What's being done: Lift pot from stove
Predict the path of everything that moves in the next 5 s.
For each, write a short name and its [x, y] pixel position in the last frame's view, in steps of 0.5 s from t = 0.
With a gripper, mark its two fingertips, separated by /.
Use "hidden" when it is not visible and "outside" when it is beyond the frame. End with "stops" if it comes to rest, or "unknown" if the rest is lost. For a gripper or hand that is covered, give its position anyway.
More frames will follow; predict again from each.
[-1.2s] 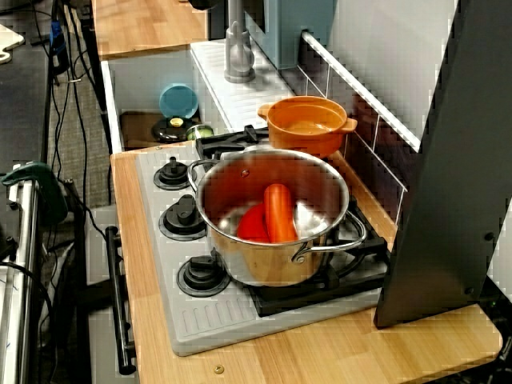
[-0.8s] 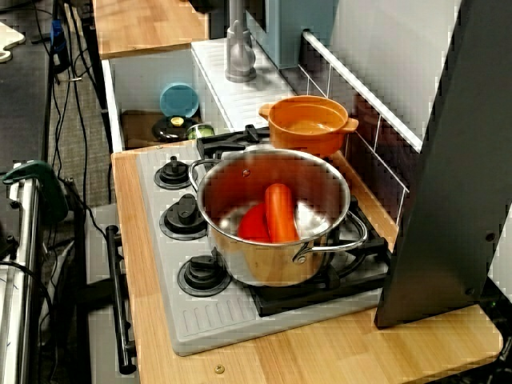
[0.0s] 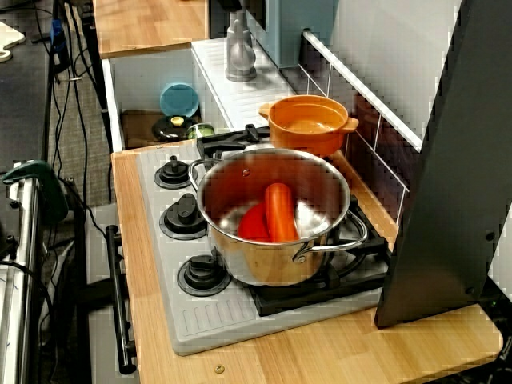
black robot gripper: [237, 10]/[280, 0] [239, 41]/[286, 13] [252, 71]/[302, 47] [252, 85]/[297, 64] [254, 103]/[298, 85] [259, 113]/[302, 95] [261, 120]/[305, 103] [261, 124]/[304, 108] [260, 128]/[303, 112] [255, 138]/[298, 121] [253, 142]/[295, 126]

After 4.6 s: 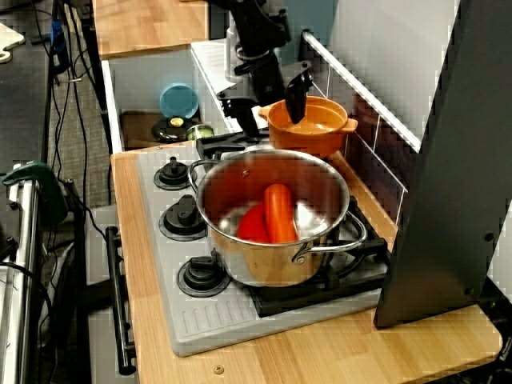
orange two-handled pot: [307, 126] [307, 126] [307, 126] [307, 126] [308, 118] [308, 106] [312, 68] [308, 19] [300, 6] [291, 3] [278, 2]
black robot gripper: [254, 140]/[297, 122] [253, 142]/[296, 126] [254, 144]/[298, 129] [258, 146]/[296, 132] [264, 134]/[288, 122] [268, 118]/[281, 108] [270, 81]/[283, 68] [264, 32]/[276, 19] [258, 17]/[270, 4] [256, 13]/[268, 0] outside

